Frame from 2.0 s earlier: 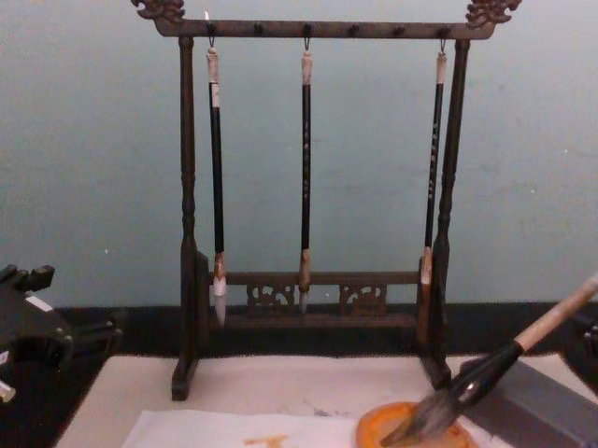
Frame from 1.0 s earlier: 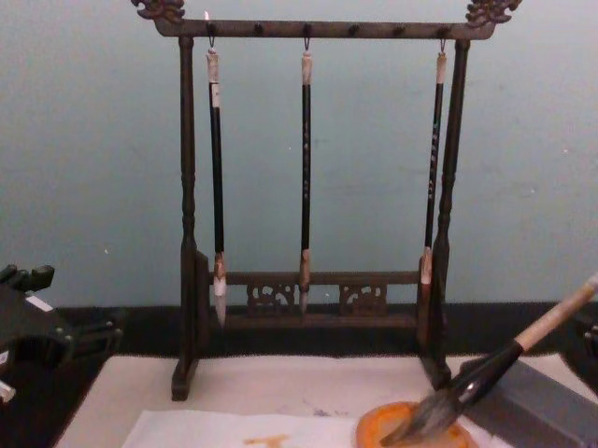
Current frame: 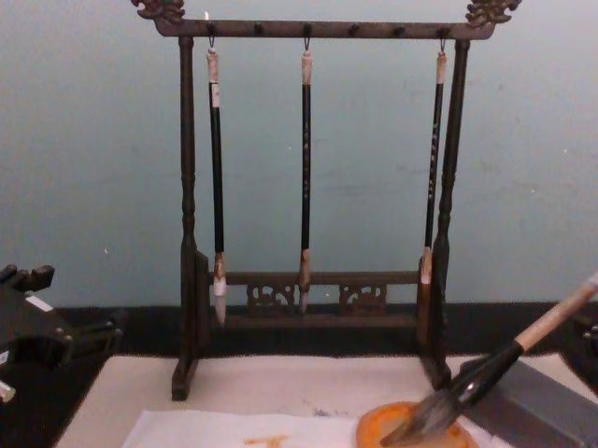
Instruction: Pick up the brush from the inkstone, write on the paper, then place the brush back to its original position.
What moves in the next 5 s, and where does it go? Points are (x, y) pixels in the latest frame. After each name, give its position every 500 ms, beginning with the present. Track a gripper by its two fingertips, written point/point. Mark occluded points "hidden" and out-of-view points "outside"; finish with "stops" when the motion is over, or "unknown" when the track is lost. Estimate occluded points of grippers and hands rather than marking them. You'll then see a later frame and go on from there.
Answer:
large calligraphy brush: (492, 366) (492, 366) (492, 366) (492, 366) (492, 366) (492, 366) (492, 365) (492, 364) (492, 361) (494, 349) (490, 301)
right gripper: (581, 330)/(596, 285) (578, 304)/(596, 294) outside outside (574, 274)/(596, 315) (548, 265)/(583, 310) (546, 268)/(576, 304) (551, 275)/(572, 297) (556, 278)/(569, 289) (556, 263)/(568, 274) (546, 213)/(559, 223)

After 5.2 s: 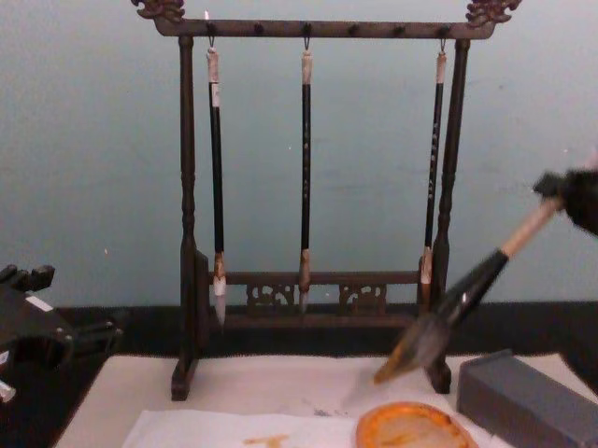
large calligraphy brush: (486, 273) (431, 217) (386, 262) (387, 293) (388, 324) (389, 355) (383, 332) (374, 315) (350, 322) (326, 329) (347, 314)
right gripper: (540, 184)/(553, 192) (471, 102)/(486, 108) (401, 138)/(418, 140) (399, 172)/(416, 173) (397, 206)/(415, 205) (395, 240)/(413, 238) (392, 213)/(410, 212) (383, 194)/(401, 192) (352, 201)/(370, 196) (321, 209)/(339, 200) (342, 201)/(360, 193)

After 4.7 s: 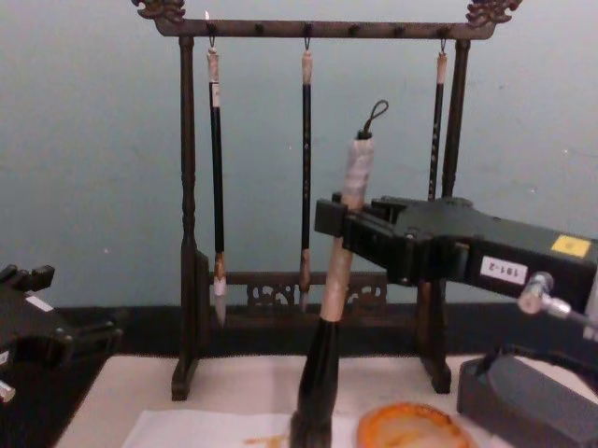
large calligraphy brush: (327, 332) (361, 301) (423, 259) (489, 269) (497, 295) (494, 324) (491, 338) (488, 352) (485, 366) (485, 366) (477, 370)
right gripper: (320, 217)/(339, 206) (357, 191)/(374, 185) (434, 152)/(449, 153) (520, 169)/(534, 175) (548, 207)/(560, 217) (550, 247)/(562, 258) (546, 265)/(557, 275) (541, 283)/(553, 292) (536, 301)/(548, 310) (536, 301)/(548, 310) (533, 298)/(551, 316)

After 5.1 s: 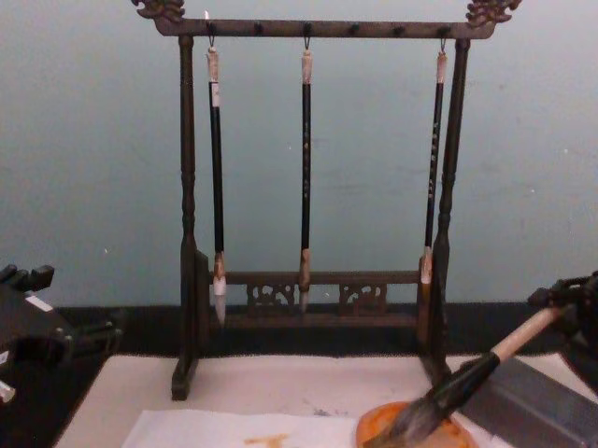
right gripper: (533, 298)/(552, 317) (527, 283)/(562, 331) (526, 278)/(562, 326) (530, 274)/(567, 320) (543, 271)/(578, 313) (556, 268)/(588, 306) (534, 295)/(557, 315) (533, 324)/(528, 306) stops

